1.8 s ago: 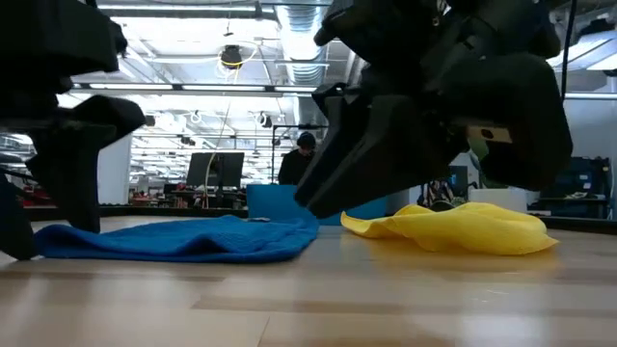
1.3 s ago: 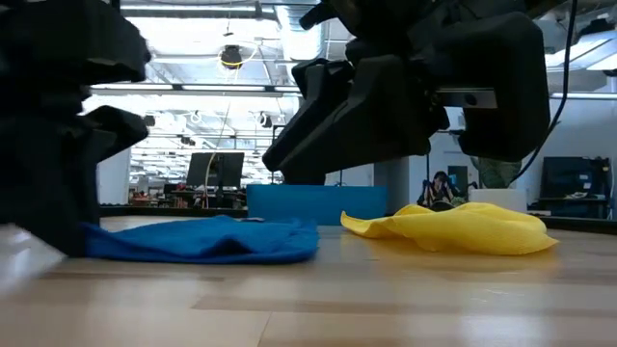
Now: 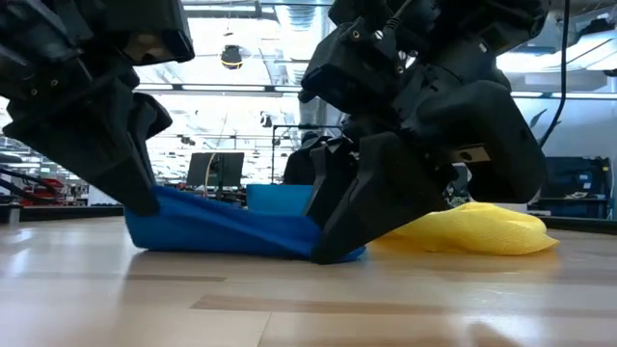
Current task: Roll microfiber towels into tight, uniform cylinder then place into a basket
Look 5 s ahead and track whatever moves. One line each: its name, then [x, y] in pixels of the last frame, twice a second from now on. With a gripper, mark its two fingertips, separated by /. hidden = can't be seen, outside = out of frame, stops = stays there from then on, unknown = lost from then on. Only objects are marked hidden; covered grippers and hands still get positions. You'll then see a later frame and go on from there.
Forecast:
blue microfiber towel: [233, 230] [238, 208] [244, 185] [244, 177] [253, 200] [265, 212] [271, 214] [275, 217] [280, 221] [280, 226] [279, 230]
robot's left gripper: [160, 210]/[159, 210] [158, 202]/[157, 202] [119, 186]/[117, 185] [124, 73]/[122, 72] [177, 129]/[177, 130] [203, 176]/[203, 177] [205, 181]/[205, 182] [210, 181]/[210, 183] [204, 185]/[203, 192] [201, 185]/[198, 191] [208, 182]/[205, 188]
robot's right gripper: [323, 261]/[299, 250] [313, 256]/[309, 254] [319, 176]/[318, 176] [326, 108]/[323, 109] [304, 176]/[303, 176] [308, 199]/[307, 198] [312, 202]/[312, 202] [312, 202]/[312, 202] [309, 200]/[309, 200] [310, 201]/[309, 195] [344, 197]/[341, 190]

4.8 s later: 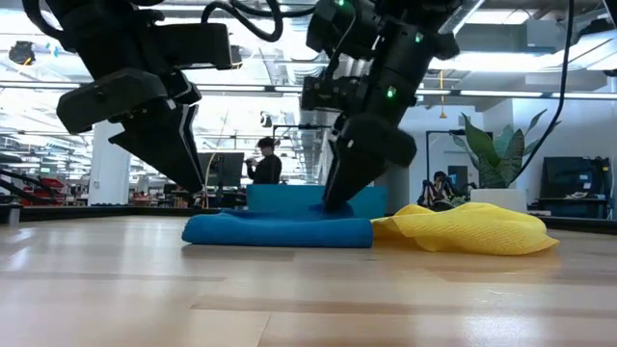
blue microfiber towel: [280, 229] [279, 230] [279, 230] [268, 230] [222, 230] [202, 230] [201, 230] [201, 230] [220, 230] [229, 230] [237, 229]
robot's left gripper: [202, 184]/[199, 190] [235, 168]/[234, 175] [233, 213]/[233, 219] [208, 233]/[209, 237] [160, 211]/[159, 216] [141, 176]/[128, 179] [125, 198]/[109, 202] [145, 213]/[121, 222] [169, 233]/[151, 244] [175, 228]/[156, 238] [179, 235]/[160, 252]
robot's right gripper: [327, 206]/[324, 198] [396, 206]/[388, 199] [441, 200]/[433, 193] [463, 169]/[457, 166] [448, 177]/[440, 173] [377, 152]/[369, 149] [339, 153]/[332, 149] [298, 196]/[286, 176] [293, 206]/[281, 192] [315, 234]/[302, 219] [316, 236]/[307, 225]

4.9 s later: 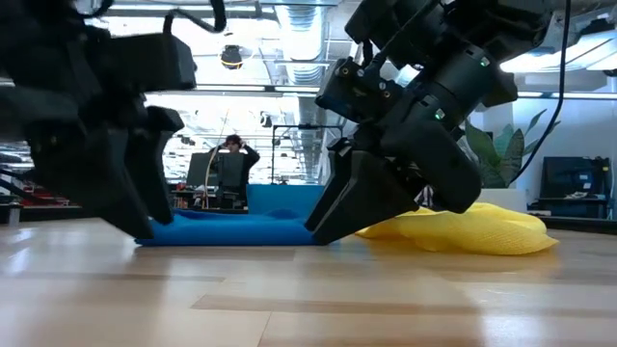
blue microfiber towel: [236, 229] [241, 229] [241, 228] [220, 233] [183, 230] [207, 227] [216, 232] [216, 237] [201, 236] [194, 235] [194, 235]
robot's left gripper: [173, 224]/[153, 238] [176, 243]/[164, 259] [168, 256]/[168, 257] [113, 244]/[112, 244] [82, 238]/[81, 236] [63, 220]/[62, 217] [95, 240]/[95, 238] [97, 258]/[97, 257] [86, 263]/[86, 262] [88, 264]/[88, 262] [99, 262]/[99, 260]
robot's right gripper: [316, 236]/[307, 225] [321, 241]/[313, 232] [317, 237]/[316, 236] [342, 224]/[342, 225] [310, 205]/[310, 206] [382, 171]/[381, 172] [347, 229]/[346, 230] [353, 228]/[353, 228] [354, 228]/[356, 250] [318, 98]/[305, 147] [271, 133]/[268, 163]

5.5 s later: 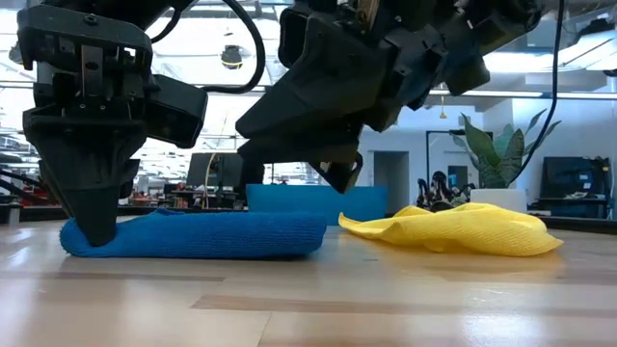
blue microfiber towel: [194, 235] [193, 236] [191, 236] [190, 235] [189, 235] [188, 234] [189, 233] [190, 233] [197, 233] [202, 234] [210, 234]
robot's left gripper: [100, 261]/[100, 260] [96, 262]/[96, 261] [94, 262]/[94, 261] [91, 263]/[91, 261] [91, 263]/[85, 257] [92, 210]/[79, 196] [134, 119]/[113, 101] [151, 211]/[140, 206] [147, 247]/[142, 247] [137, 267]/[132, 268] [140, 267]/[137, 267]
robot's right gripper: [244, 120]/[245, 148] [227, 193]/[230, 217] [229, 203]/[233, 223] [246, 228]/[252, 242] [248, 233]/[254, 247] [250, 237]/[256, 250] [250, 238]/[256, 251] [249, 237]/[255, 250] [251, 238]/[257, 251] [257, 222]/[262, 243] [332, 132]/[324, 151]

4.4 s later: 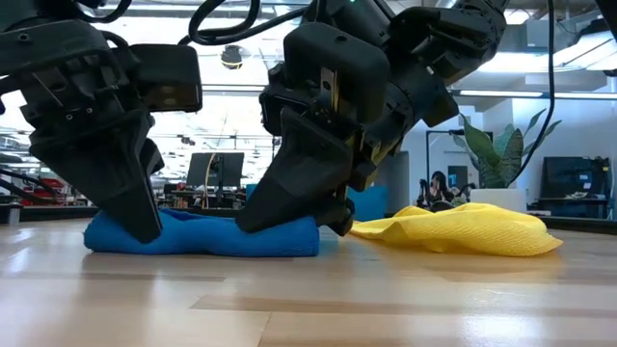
blue microfiber towel: [201, 234] [206, 234] [223, 233] [236, 231] stops
robot's left gripper: [139, 266]/[133, 267] [136, 268]/[132, 268] [164, 257]/[165, 255] [189, 251]/[191, 249] [187, 251]/[189, 250] [185, 252]/[187, 251] [185, 253]/[186, 252] [185, 253]/[186, 252] [184, 253]/[186, 252] [182, 254]/[182, 254] [185, 253]/[177, 255]
robot's right gripper: [251, 236]/[257, 252] [322, 153]/[316, 178] [354, 107]/[335, 106] [330, 219]/[309, 197] [325, 229]/[306, 209] [329, 221]/[304, 197] [327, 244]/[304, 221] [322, 231]/[303, 208] [328, 239]/[311, 218] [325, 240]/[315, 230] [323, 237]/[322, 237]

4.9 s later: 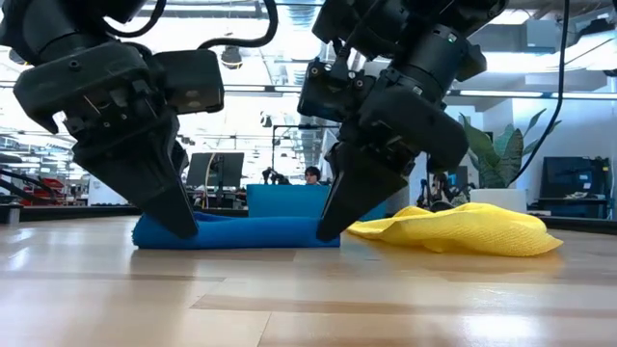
blue microfiber towel: [236, 231] [235, 231] [234, 230] [234, 230] [248, 231] [241, 232] [213, 235] [205, 236] [207, 232] [207, 230] [215, 233]
robot's left gripper: [185, 253]/[180, 254] [166, 230]/[138, 240] [174, 192]/[144, 207] [171, 226]/[145, 243] [171, 242]/[162, 248] [110, 253]/[109, 251] [53, 257]/[50, 254] [84, 263]/[68, 253] [74, 251]/[43, 238] [67, 201]/[22, 191] [139, 190]/[120, 189]
robot's right gripper: [323, 237]/[322, 237] [326, 239]/[325, 239] [326, 239]/[325, 239] [326, 240]/[325, 240] [338, 241]/[337, 242] [380, 215]/[380, 218] [364, 254]/[365, 258] [351, 235]/[353, 238] [344, 235]/[346, 239] [340, 235]/[341, 238] [339, 234]/[340, 237]

